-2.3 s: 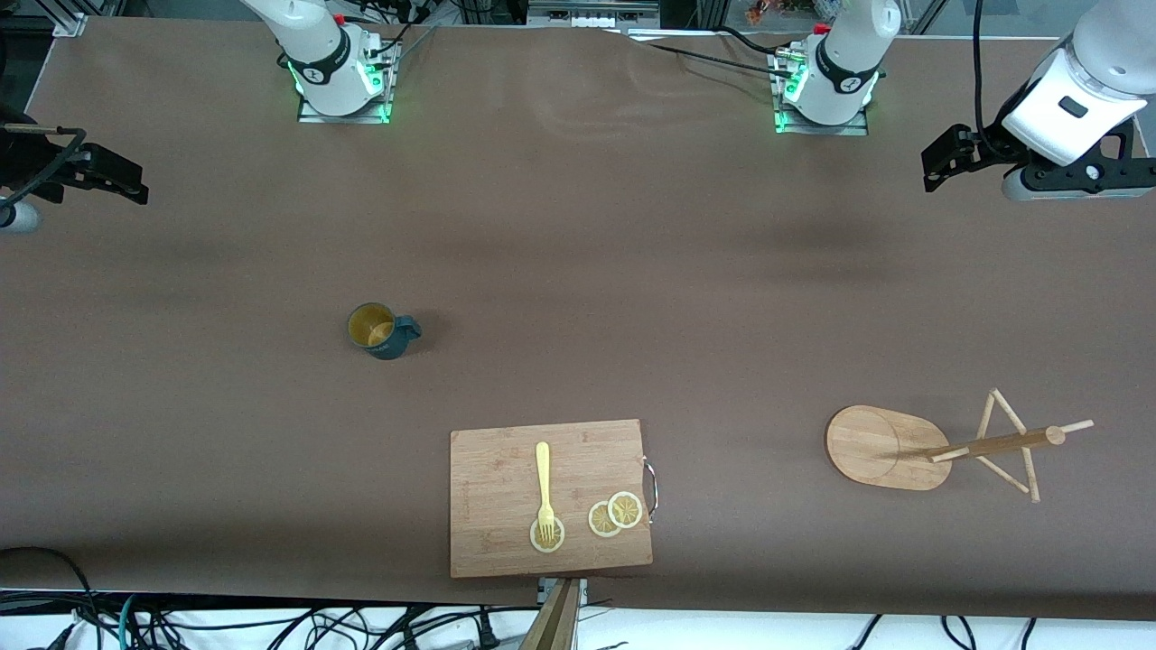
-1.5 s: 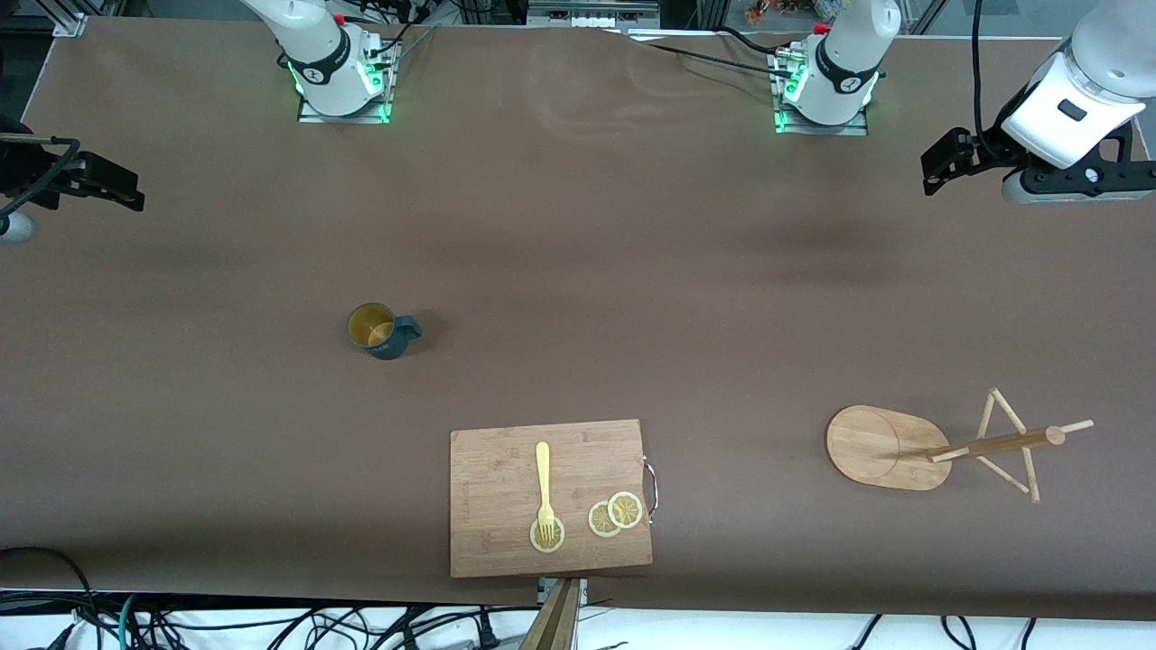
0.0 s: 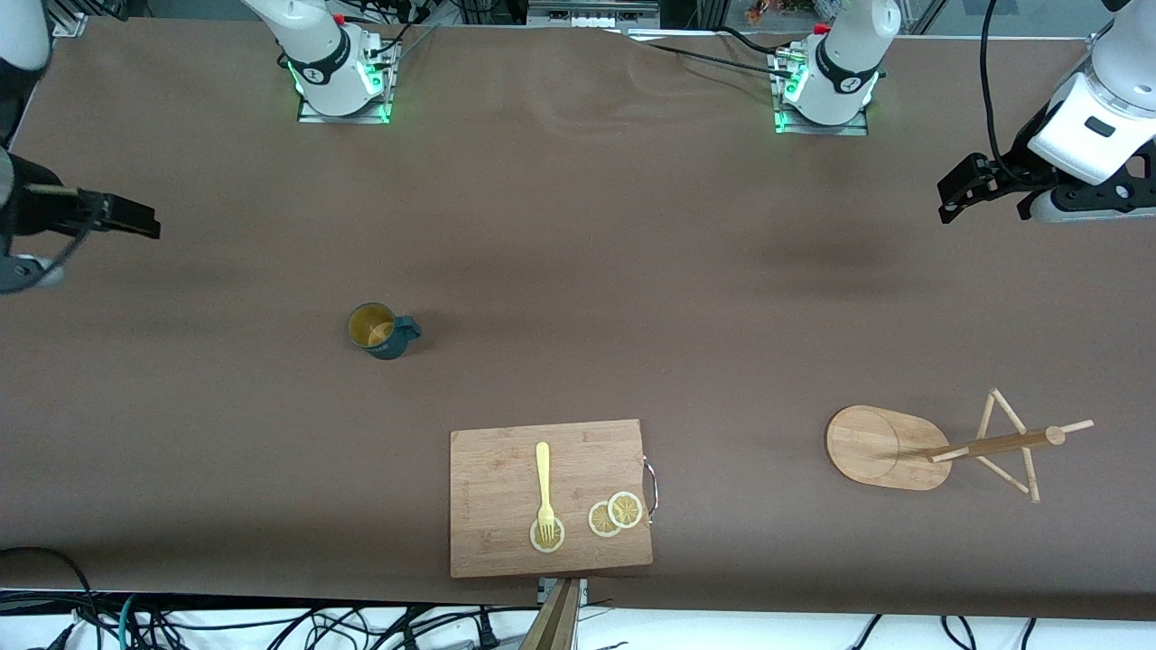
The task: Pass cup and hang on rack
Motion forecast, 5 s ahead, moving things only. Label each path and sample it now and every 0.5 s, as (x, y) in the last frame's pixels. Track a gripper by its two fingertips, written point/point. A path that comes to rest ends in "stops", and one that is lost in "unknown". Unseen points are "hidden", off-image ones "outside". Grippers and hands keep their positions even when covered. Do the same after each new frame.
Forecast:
teal mug with yellow interior: (379, 330) (379, 330) (379, 330) (379, 330) (379, 330) (380, 335) (435, 329) (534, 311) (633, 293) (664, 280) (667, 276)
robot's left gripper: (945, 215)/(1016, 212) (953, 212)/(1025, 207) (949, 211)/(1021, 206) (951, 211)/(1022, 206) (953, 211)/(1023, 206) (954, 212)/(1025, 206) (968, 219)/(1039, 212) (980, 224)/(1050, 215) (997, 227)/(1061, 215) (970, 227)/(1031, 245) (946, 239)/(985, 277)
robot's right gripper: (83, 230)/(155, 232) (186, 301)/(244, 300) (289, 331)/(341, 336) (311, 325)/(360, 331) (321, 324)/(367, 330) (349, 328)/(359, 329) (384, 344)/(387, 344) (537, 323)/(540, 324) (621, 289)/(624, 289) (642, 267)/(644, 268) (633, 262)/(661, 267)

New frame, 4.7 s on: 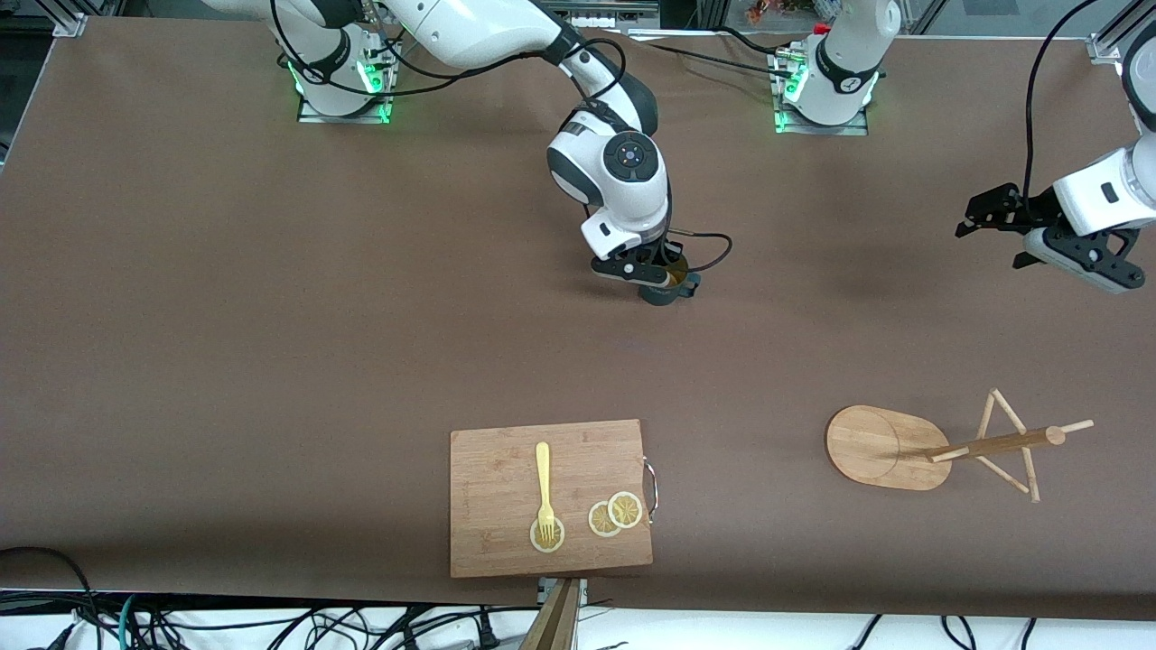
teal mug with yellow interior: (667, 276) (667, 276) (667, 276) (667, 276) (667, 276) (667, 276) (666, 276) (666, 276) (695, 289) (828, 284) (888, 275)
robot's left gripper: (960, 232)/(1012, 260) (929, 248)/(956, 290) (852, 256)/(852, 303) (795, 251)/(781, 297) (738, 247)/(722, 289) (715, 254)/(701, 297) (699, 256)/(686, 296) (687, 269)/(683, 279) (720, 284)/(718, 294) (856, 271)/(856, 282) (918, 253)/(916, 264)
robot's right gripper: (642, 266)/(651, 267) (615, 260)/(659, 270) (502, 286)/(561, 288) (290, 318)/(356, 314) (96, 280)/(166, 283) (10, 212)/(87, 223) (30, 206)/(106, 212) stops

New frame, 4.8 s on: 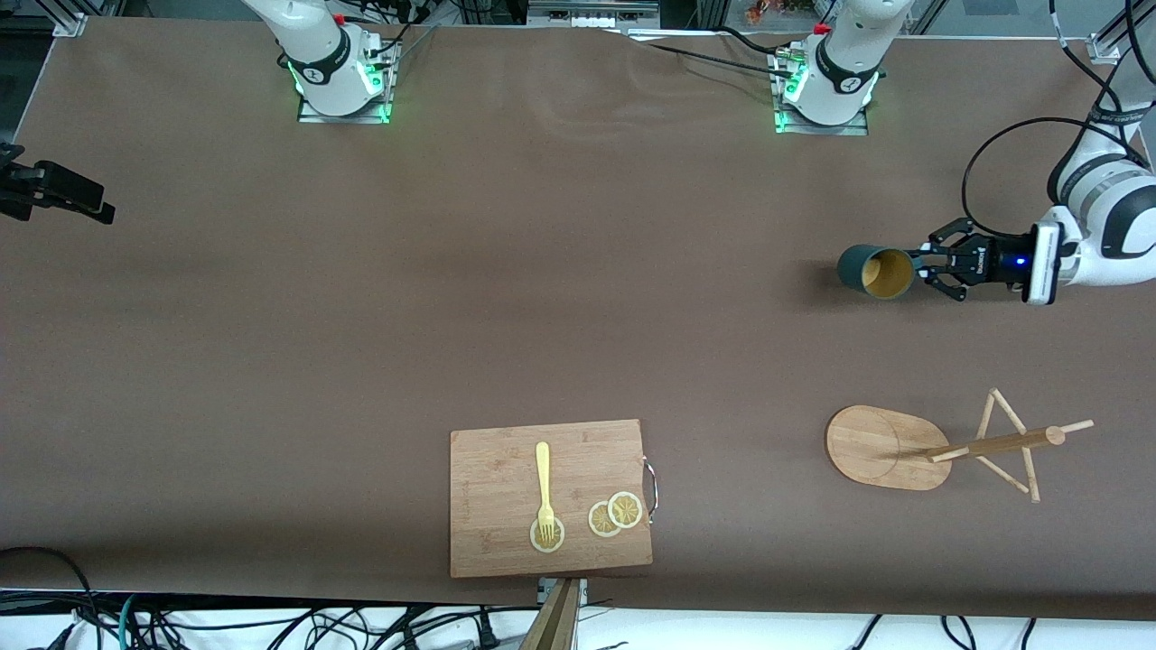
teal mug with yellow interior: (876, 271) (904, 281) (931, 291) (951, 313) (969, 340) (978, 363) (989, 386) (990, 398) stops
robot's left gripper: (900, 255)/(899, 267) (946, 257)/(942, 267) (976, 275)/(969, 284) (989, 300)/(981, 304) (1005, 332)/(996, 334) (1022, 354)/(1012, 355) (1022, 377)/(1012, 376) (1037, 393)/(1026, 391) (1057, 403)/(1027, 396) (1083, 405)/(1031, 393) (1104, 378)/(1056, 368)

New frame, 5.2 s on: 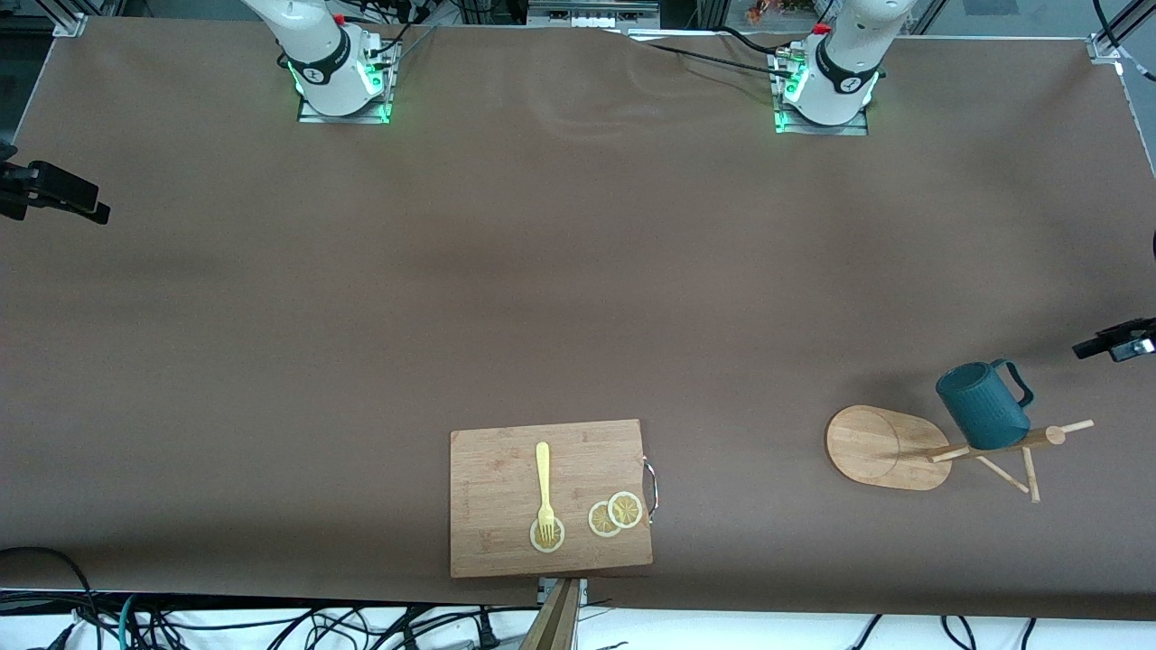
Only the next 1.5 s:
robot's left gripper: (1111, 354)/(1078, 352) (1138, 299)/(1135, 314) (1096, 254)/(1128, 289) (994, 184)/(1062, 225)

